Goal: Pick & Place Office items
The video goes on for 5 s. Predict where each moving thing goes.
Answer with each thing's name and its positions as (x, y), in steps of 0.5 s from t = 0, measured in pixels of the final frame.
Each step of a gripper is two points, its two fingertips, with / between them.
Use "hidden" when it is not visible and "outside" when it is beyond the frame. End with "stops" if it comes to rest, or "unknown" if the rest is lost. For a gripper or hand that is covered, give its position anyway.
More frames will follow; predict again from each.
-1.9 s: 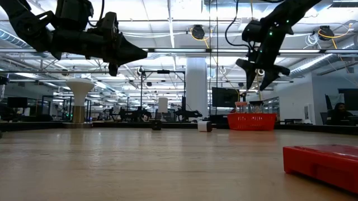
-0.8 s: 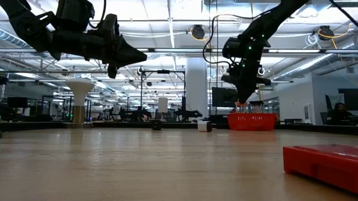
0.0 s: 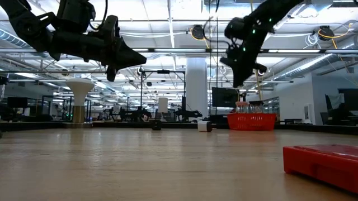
white block with black cap: (205, 126) (205, 126) (205, 126) (205, 126) (205, 126) (218, 121) (251, 107) (295, 117) (324, 131) stops
robot's left gripper: (146, 60)/(147, 59) (146, 64)/(146, 63) (145, 66)/(145, 65) stops
robot's right gripper: (235, 88)/(235, 88) (215, 95)/(218, 97) (214, 115)/(219, 117) (210, 123)/(214, 124) (213, 123)/(214, 123) (214, 122)/(214, 122) (253, 99)/(253, 100) (329, 109)/(329, 109) (318, 117)/(322, 118) (274, 93)/(279, 97) (288, 81)/(287, 82)

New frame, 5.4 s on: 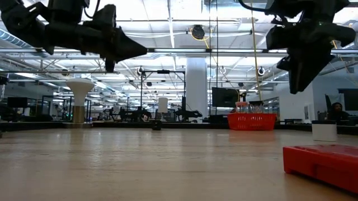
robot's left gripper: (147, 51)/(147, 50) (145, 44)/(145, 43) (149, 54)/(150, 53) (150, 50)/(150, 49) (150, 50)/(150, 49) (150, 50)/(150, 49) (150, 50)/(150, 49) (150, 50)/(150, 48) (150, 50)/(150, 48) (149, 59)/(149, 58) (144, 63)/(144, 61)
robot's right gripper: (298, 92)/(294, 94) (332, 100)/(302, 105) (334, 124)/(303, 122) (341, 128)/(324, 127) outside outside outside outside outside outside (336, 69)/(338, 71)

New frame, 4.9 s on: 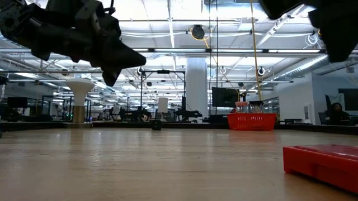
flat red plastic case: (329, 166) (329, 166) (329, 166) (329, 166) (314, 147) (250, 145) (185, 142) (120, 140) stops
robot's left gripper: (146, 60)/(146, 59) (141, 70)/(141, 69) (141, 72)/(140, 71) (140, 73)/(140, 72) (138, 74)/(138, 73) (132, 72)/(132, 71) (132, 74)/(132, 73) (137, 64)/(137, 63) (143, 58)/(143, 58) (160, 67)/(163, 65) (125, 108)/(159, 98)
robot's right gripper: (347, 64)/(348, 65) (319, 86)/outside (284, 97)/outside (331, 169)/outside (294, 151)/(334, 163) (137, 118)/(156, 131) (120, 108)/(149, 129) (191, 69)/(197, 74) (233, 65)/(233, 65) (239, 60)/(239, 60) (241, 60)/(241, 60)

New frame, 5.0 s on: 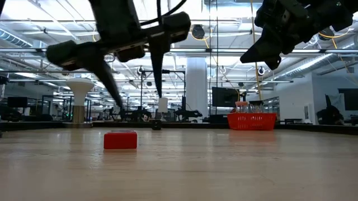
flat red plastic case: (120, 140) (123, 139) (109, 138) (78, 104) (43, 63) (16, 30) hidden hidden hidden hidden hidden
robot's left gripper: (125, 108)/(159, 98) (110, 133)/(143, 126) (88, 130)/(122, 128) (90, 138)/(123, 137) (90, 124)/(108, 124) outside outside outside outside outside (104, 36)/(104, 35)

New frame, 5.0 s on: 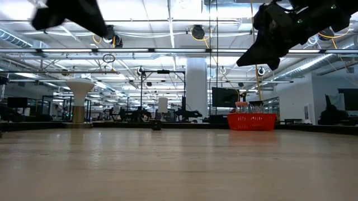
hourglass with blue sand: (1, 106) (1, 106) (1, 106) (1, 106) (1, 106) (1, 106) (40, 90) (120, 79) (169, 100) (198, 114) (196, 119)
robot's left gripper: (104, 36)/(104, 35) (145, 45)/(145, 45) (78, 48)/(77, 46) outside/(9, 26) outside outside outside (133, 71)/(141, 63) (187, 93)/(194, 90) (188, 107)/(197, 105) (187, 108)/(194, 106)
robot's right gripper: (238, 63)/(238, 63) (233, 60)/(233, 60) (231, 68)/(231, 68) (228, 69)/(228, 69) (226, 67)/(226, 67) (224, 64)/(224, 64) (224, 64)/(224, 64) (228, 55)/(228, 55) stops

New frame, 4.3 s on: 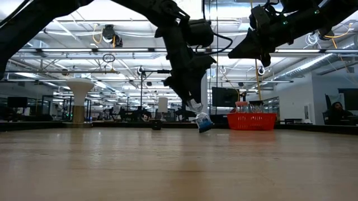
hourglass with blue sand: (199, 113) (197, 117) (195, 121) (200, 115) (218, 93) (235, 71) (239, 65) (241, 66) (242, 78) (243, 89) (242, 97)
robot's left gripper: (189, 106)/(197, 104) (186, 109)/(197, 106) (191, 103)/(195, 101) (176, 124)/(187, 122) (188, 122)/(193, 121) (230, 80)/(236, 72) (238, 71)/(243, 63) (236, 72)/(243, 60) (211, 60)/(218, 49) (186, 65)/(190, 59) (187, 65)/(190, 59)
robot's right gripper: (228, 56)/(228, 56) (228, 56)/(228, 56) (228, 56)/(228, 56) (228, 55)/(228, 55) (230, 55)/(230, 55) (248, 56)/(253, 66) (234, 48)/(244, 70) (230, 49)/(235, 61) (235, 60)/(241, 67) (231, 82)/(238, 84) (230, 93)/(237, 94)

